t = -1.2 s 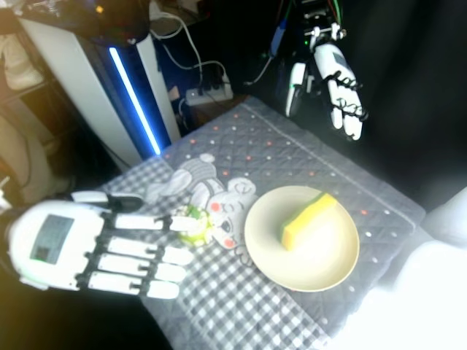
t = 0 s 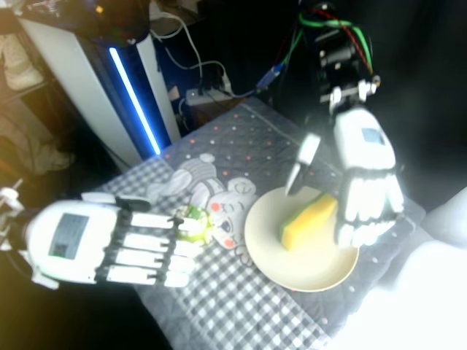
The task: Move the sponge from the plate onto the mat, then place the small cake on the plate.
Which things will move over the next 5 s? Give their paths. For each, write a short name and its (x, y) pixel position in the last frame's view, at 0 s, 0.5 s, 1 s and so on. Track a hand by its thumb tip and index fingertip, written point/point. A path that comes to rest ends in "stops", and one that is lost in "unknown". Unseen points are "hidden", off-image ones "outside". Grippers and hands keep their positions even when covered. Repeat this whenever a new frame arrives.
yellow and green sponge: (309, 221) (308, 220) (297, 203) (273, 159) (259, 140) stops
left robot hand: (150, 206)/(198, 225) (152, 204)/(200, 224) (153, 203)/(200, 223) (154, 202)/(200, 220) (153, 205)/(199, 224) (150, 200)/(201, 219) (153, 185)/(210, 199) (168, 188)/(221, 192) (177, 215)/(213, 219) (165, 233)/(194, 236) (221, 216)/(254, 210)
right robot hand: (287, 194)/(343, 245) (296, 202)/(329, 237) (293, 185)/(317, 216) (277, 140)/(291, 171) (263, 125)/(271, 153) (251, 126)/(272, 156) (242, 120)/(281, 145) (242, 113)/(288, 129) (242, 114)/(288, 131) (242, 115)/(287, 134) (240, 116)/(289, 137)

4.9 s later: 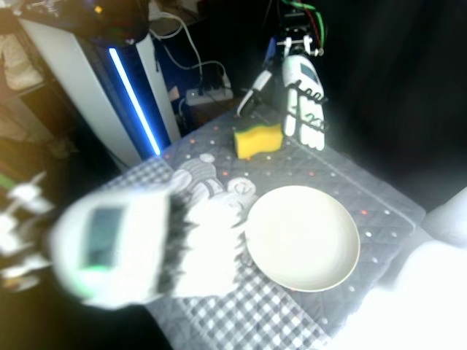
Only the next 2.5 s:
left robot hand: (204, 220)/(239, 216) (288, 201)/(314, 187) (305, 216)/(329, 209) (305, 201)/(364, 199) (270, 190)/(346, 180) (184, 176)/(255, 149)
right robot hand: (239, 116)/(289, 136) (244, 118)/(291, 143) (244, 120)/(282, 143) (242, 116)/(288, 139) (246, 102)/(306, 115) (269, 86)/(341, 77)

